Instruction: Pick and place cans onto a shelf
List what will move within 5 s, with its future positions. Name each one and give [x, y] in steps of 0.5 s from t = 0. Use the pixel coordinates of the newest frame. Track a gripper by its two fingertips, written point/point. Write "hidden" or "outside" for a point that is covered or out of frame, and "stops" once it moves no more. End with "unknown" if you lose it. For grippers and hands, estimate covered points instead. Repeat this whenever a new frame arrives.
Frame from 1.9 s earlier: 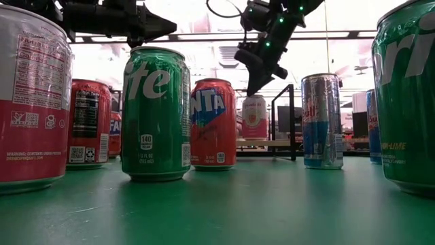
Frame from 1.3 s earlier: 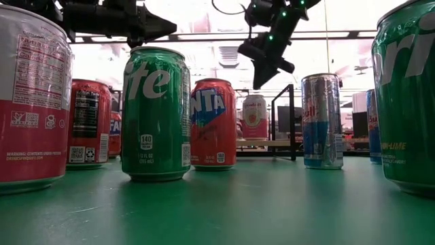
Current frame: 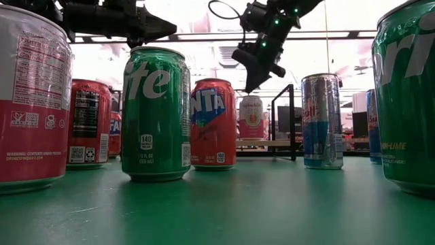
robot's right gripper: [246, 92]/[247, 92] [248, 96]/[248, 96] [251, 97]/[252, 97] [251, 97]/[252, 97] [245, 88]/[245, 88] [245, 87]/[245, 87] [253, 91]/[253, 91] [237, 90]/[237, 90] [238, 97]/[238, 97] [242, 99]/[242, 99] [242, 96]/[242, 96]

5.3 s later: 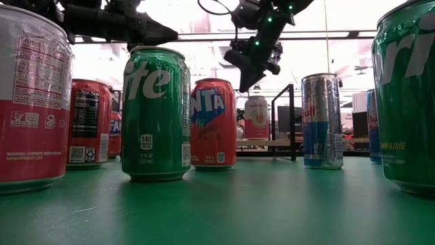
robot's right gripper: [241, 92]/[241, 92] [245, 90]/[245, 90] [251, 93]/[251, 93] [248, 92]/[248, 92] [249, 92]/[249, 92] [249, 92]/[249, 92] [242, 94]/[242, 94] [244, 96]/[244, 96] [245, 97]/[245, 97] stops

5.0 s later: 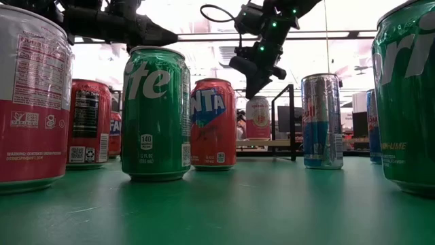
robot's right gripper: [248, 98]/[248, 98] [249, 99]/[249, 99] [251, 99]/[251, 99] [249, 97]/[249, 97] [246, 91]/[246, 91] [254, 91]/[254, 91] [264, 96]/[264, 96] [264, 97]/[265, 97] [262, 96]/[263, 96] [262, 96]/[263, 96] [256, 94]/[256, 94]

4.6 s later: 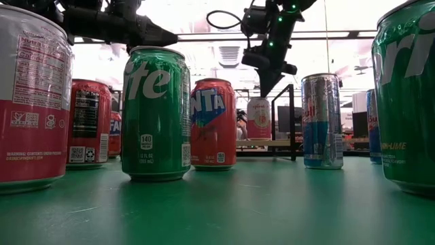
robot's left gripper: [176, 40]/[176, 39] [176, 40]/[176, 39] [176, 40]/[176, 39] [176, 40]/[176, 39] [176, 40]/[176, 39] [176, 40]/[176, 39] [175, 42]/[176, 40] [176, 25]/[176, 22] [176, 13]/[176, 10] stops
robot's right gripper: [263, 96]/[263, 96] [250, 91]/[250, 92] [244, 99]/[244, 99] [249, 101]/[249, 101] [249, 101]/[250, 101] [249, 99]/[249, 99] [243, 74]/[244, 74] [244, 69]/[244, 69] [258, 84]/[258, 84] [261, 95]/[261, 95] [266, 98]/[267, 98]

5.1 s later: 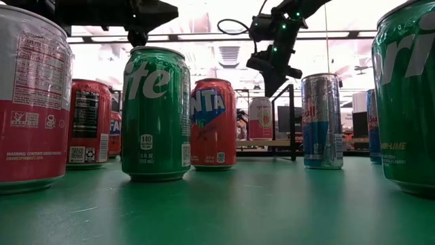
robot's left gripper: [176, 13]/[176, 11] [176, 13]/[176, 11] [176, 13]/[176, 11] [176, 13]/[176, 11] [176, 13]/[176, 11] [176, 13]/[176, 11] [176, 13]/[176, 11] [176, 13]/[176, 11] [169, 27]/[169, 25] [138, 50]/[137, 48] [99, 43]/[97, 40]
robot's right gripper: [267, 98]/[267, 98] [268, 98]/[269, 98] [267, 98]/[268, 98] [258, 89]/[259, 89] [249, 97]/[249, 97] [251, 99]/[251, 99] [251, 99]/[251, 99] [250, 93]/[251, 93] [246, 59]/[246, 59] [244, 39]/[244, 39] [240, 35]/[240, 35]

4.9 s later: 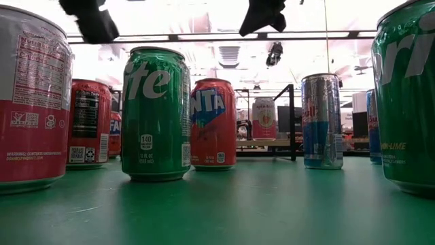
red can with black label: [86, 124] [86, 124] [86, 124] [86, 124] [86, 124] [86, 124] [86, 124] [89, 118] [108, 95] [132, 73] hidden
robot's left gripper: [107, 42]/[106, 40] [80, 50]/[76, 45] [88, 69]/[68, 53] [99, 83]/[78, 72] [99, 88]/[79, 78] [101, 92]/[83, 82] [102, 107]/[85, 101] [99, 107]/[84, 101] [120, 77]/[110, 68] [151, 57]/[156, 47] [169, 74]/[177, 69]
robot's right gripper: [240, 35]/[241, 35] [238, 36]/[238, 36] [238, 35]/[238, 35] [238, 35]/[238, 35] [238, 35]/[238, 36] [239, 38]/[239, 38] [239, 38]/[239, 38] [239, 37]/[239, 38] [241, 39]/[241, 39] [252, 47]/[252, 47] [256, 49]/[257, 49]

